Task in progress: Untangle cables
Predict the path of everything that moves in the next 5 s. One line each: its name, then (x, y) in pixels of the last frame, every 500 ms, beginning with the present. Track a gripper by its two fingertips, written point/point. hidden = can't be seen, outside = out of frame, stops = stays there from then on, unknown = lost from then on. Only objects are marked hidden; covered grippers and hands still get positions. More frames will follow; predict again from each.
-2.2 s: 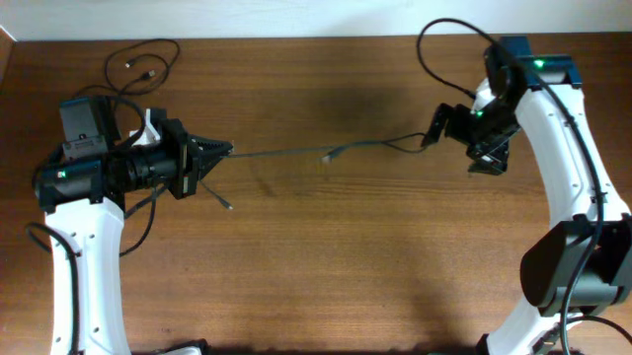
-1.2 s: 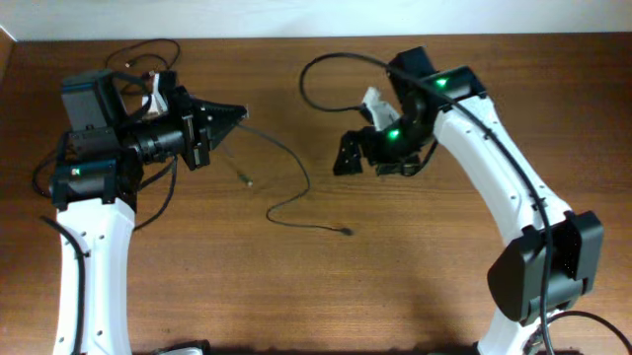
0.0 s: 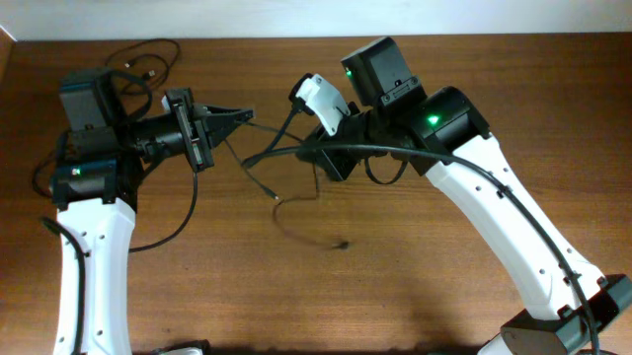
long black USB cable: (284, 183) (318, 136) (334, 161) (330, 176) (331, 191) (328, 201) (321, 209) (314, 217) (270, 155) (209, 150) (128, 187)
robot's left gripper: (249, 111)/(249, 111) (227, 133)/(243, 98) (245, 99)/(251, 87) (246, 50)/(273, 77) (247, 80)/(278, 120) (296, 126)/(320, 178) (315, 133)/(329, 176) (326, 162)/(326, 162) (220, 101)/(220, 101) (179, 117)/(179, 117) (75, 171)/(75, 171)
robot's right gripper: (299, 153)/(299, 152) (321, 85)/(321, 85) (344, 135)/(345, 135) (336, 152)/(336, 152) (341, 163)/(341, 163) (341, 174)/(341, 174) (336, 189)/(336, 189) (328, 191)/(335, 182) (317, 204)/(349, 162) (320, 201)/(354, 159) (319, 200)/(353, 159)

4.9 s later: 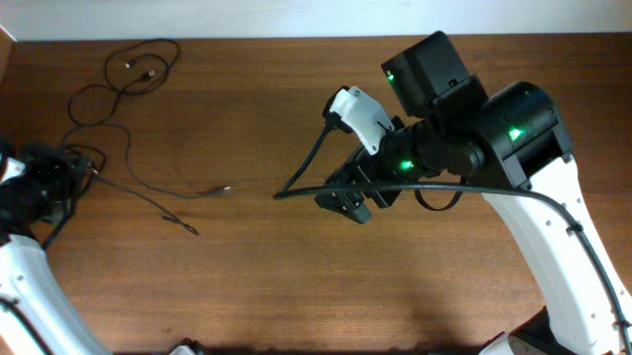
long black USB cable: (133, 179) (105, 217) (92, 230) (77, 240) (71, 243) (71, 243) (71, 243) (77, 235) (79, 234) (84, 234) (85, 235)
robot's left gripper: (86, 161)/(86, 161) (39, 225)/(39, 225) (2, 303)/(24, 256) outside (51, 275)/(69, 233) (67, 334)/(75, 282) (69, 343)/(71, 302) (69, 305)/(69, 298) (80, 280)/(76, 236) (21, 231)/(47, 183) (25, 227)/(54, 189)
robot's right gripper: (319, 200)/(353, 159) (318, 195)/(352, 153) (315, 194)/(349, 154) (308, 193)/(342, 158) (307, 190)/(341, 155) stops

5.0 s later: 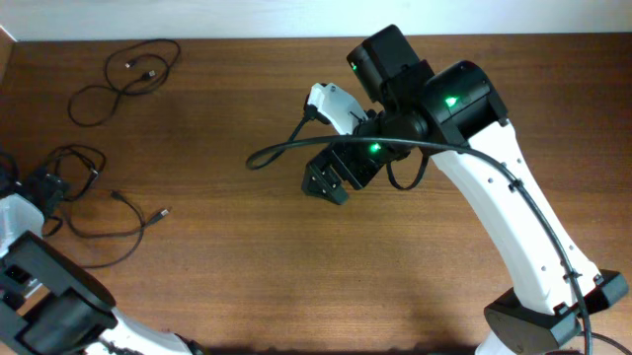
robot's left gripper: (25, 227)/(54, 189) (33, 208)/(38, 201) (11, 254)/(30, 221) outside (208, 140)/(253, 125) (155, 269)/(216, 265) (159, 306)/(219, 299) (160, 327)/(220, 319) stops
robot's right gripper: (305, 189)/(340, 153) (305, 188)/(340, 153) (305, 188)/(340, 154) (310, 187)/(348, 158) (482, 205)/(550, 190) (484, 250)/(550, 239) (484, 250)/(550, 239) (497, 233)/(568, 222) (438, 228)/(492, 206) (451, 216)/(504, 207) (461, 214)/(514, 212)

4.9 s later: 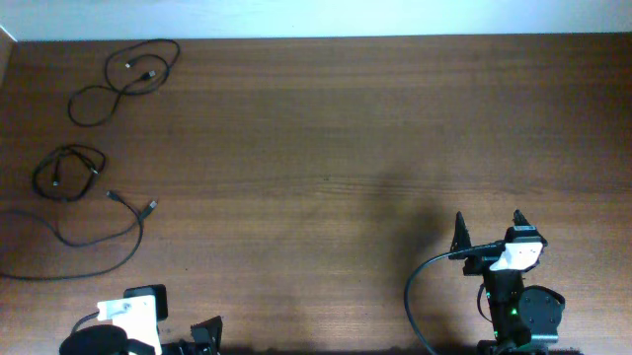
robot's left gripper: (160, 327)/(220, 319) (160, 327)/(220, 319) (160, 327)/(220, 319) (172, 236)/(234, 250) (204, 220)/(257, 241) (201, 205)/(254, 221) (191, 213)/(243, 220) (177, 216)/(229, 216) stops

